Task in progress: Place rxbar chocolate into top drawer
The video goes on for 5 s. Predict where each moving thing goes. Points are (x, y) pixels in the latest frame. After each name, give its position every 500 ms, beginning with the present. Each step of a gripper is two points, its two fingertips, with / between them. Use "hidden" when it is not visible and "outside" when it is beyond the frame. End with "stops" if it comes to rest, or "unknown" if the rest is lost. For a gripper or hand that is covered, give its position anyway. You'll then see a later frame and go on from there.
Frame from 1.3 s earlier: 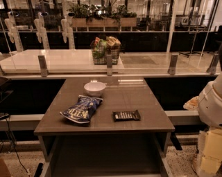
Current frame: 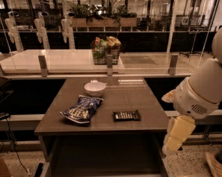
robot gripper: (167, 152)/(162, 99) (158, 141)/(156, 95) (146, 132)/(147, 93) (136, 126)/(139, 93) (131, 128)/(136, 96) (125, 127)/(132, 98) (122, 125)/(130, 99) (122, 126)/(129, 101) (123, 129)/(131, 105) (123, 125)/(129, 108) (124, 120)/(127, 108)

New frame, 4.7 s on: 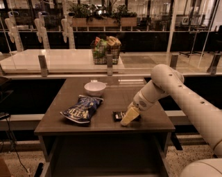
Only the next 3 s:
black rxbar chocolate bar: (127, 116) (126, 114) (127, 112) (128, 117) (128, 127) (129, 148) (131, 170)
robot gripper: (123, 124)/(128, 108) (125, 118)/(127, 108) (126, 115)/(127, 108) (128, 119)/(129, 111) (128, 128)/(129, 120) (125, 144)/(124, 137) (121, 161)/(119, 155)

